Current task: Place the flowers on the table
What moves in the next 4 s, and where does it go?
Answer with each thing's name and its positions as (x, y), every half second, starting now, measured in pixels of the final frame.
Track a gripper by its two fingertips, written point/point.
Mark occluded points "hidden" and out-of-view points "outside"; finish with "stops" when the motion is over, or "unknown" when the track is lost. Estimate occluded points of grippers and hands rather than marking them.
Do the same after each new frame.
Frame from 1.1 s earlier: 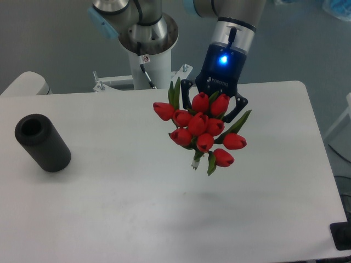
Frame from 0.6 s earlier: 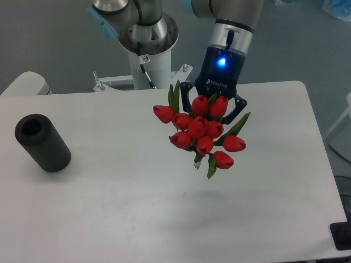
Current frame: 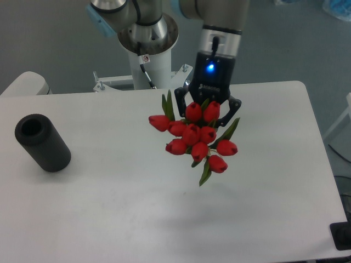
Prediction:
red tulip bouquet: (195, 137) (183, 150) (175, 162) (177, 170) (177, 178) (176, 183) stops
gripper: (207, 142)/(190, 137) (199, 145)/(183, 143) (189, 153)/(177, 150) (181, 167)/(172, 162) (178, 174)/(171, 168) (180, 183)/(167, 171) (206, 176)/(182, 162) (262, 148)/(232, 131) (296, 120)/(271, 99)

